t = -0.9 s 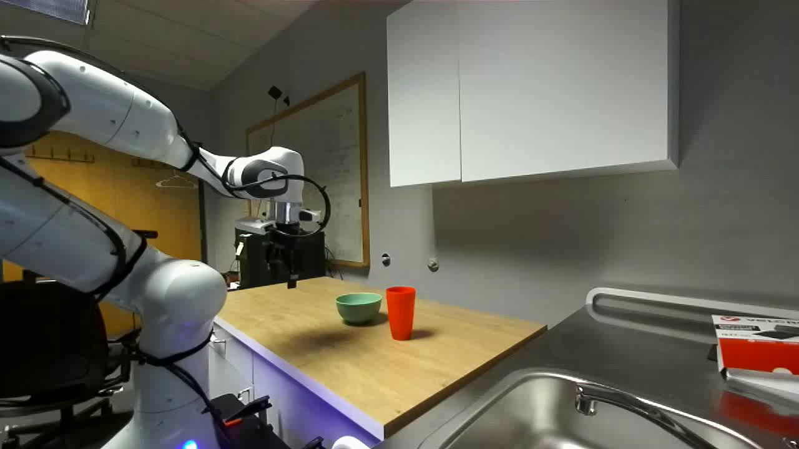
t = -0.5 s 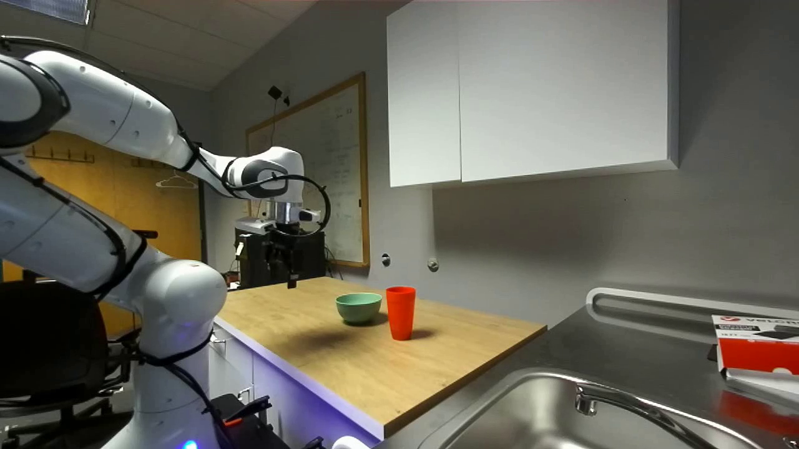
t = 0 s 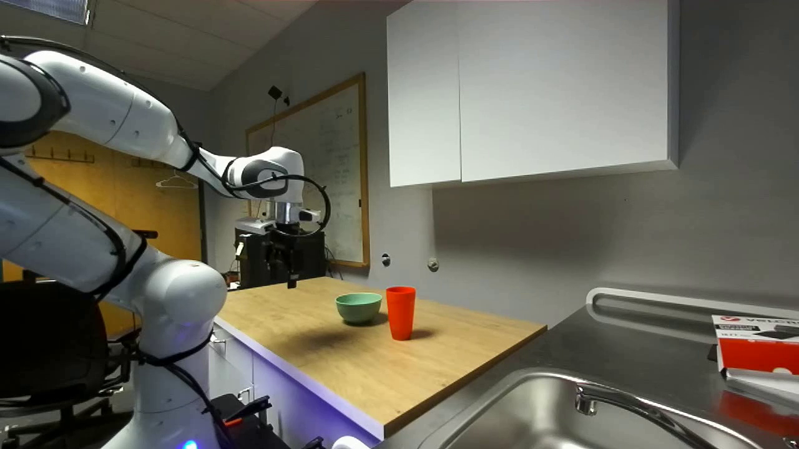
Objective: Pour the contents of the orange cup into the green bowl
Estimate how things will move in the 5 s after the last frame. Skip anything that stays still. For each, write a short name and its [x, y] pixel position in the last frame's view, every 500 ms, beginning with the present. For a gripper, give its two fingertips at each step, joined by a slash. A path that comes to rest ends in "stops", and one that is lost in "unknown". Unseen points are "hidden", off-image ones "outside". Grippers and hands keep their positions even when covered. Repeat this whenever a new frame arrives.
orange cup: [401, 312] [401, 312] [401, 312] [401, 312] [401, 312] [401, 312] [403, 312] [406, 311] [401, 301] [382, 288] [364, 285]
gripper: [292, 287]/[274, 280] [295, 285]/[278, 278] [322, 270]/[307, 265] [355, 264]/[341, 257] [388, 279]/[375, 270] [412, 299]/[400, 287] [420, 312]/[410, 301] [418, 313]/[415, 311] [409, 303]/[408, 303] [389, 280]/[389, 280] [366, 276]/[365, 276]

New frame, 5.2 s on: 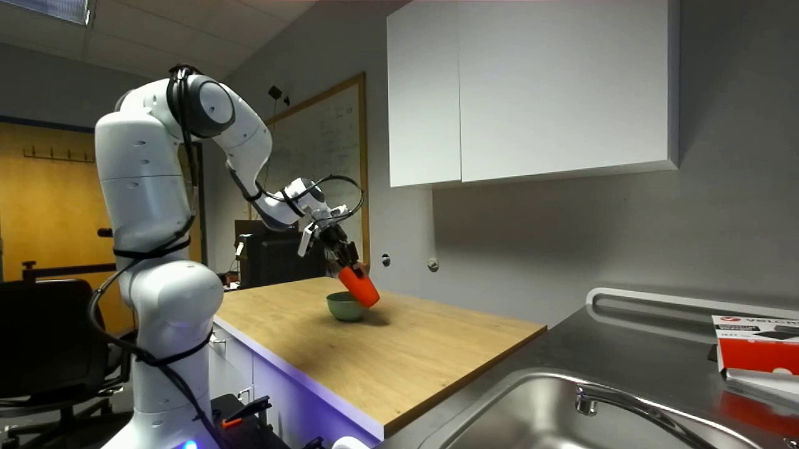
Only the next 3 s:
orange cup: [358, 286] [368, 273] [365, 260] [365, 249] [364, 244] [362, 236] [362, 229]
gripper: [362, 275]/[361, 275] [367, 261]/[367, 261] [360, 249]/[360, 250] [358, 236]/[358, 237] [357, 233]/[358, 234] [356, 225]/[356, 226] [355, 217]/[355, 218]

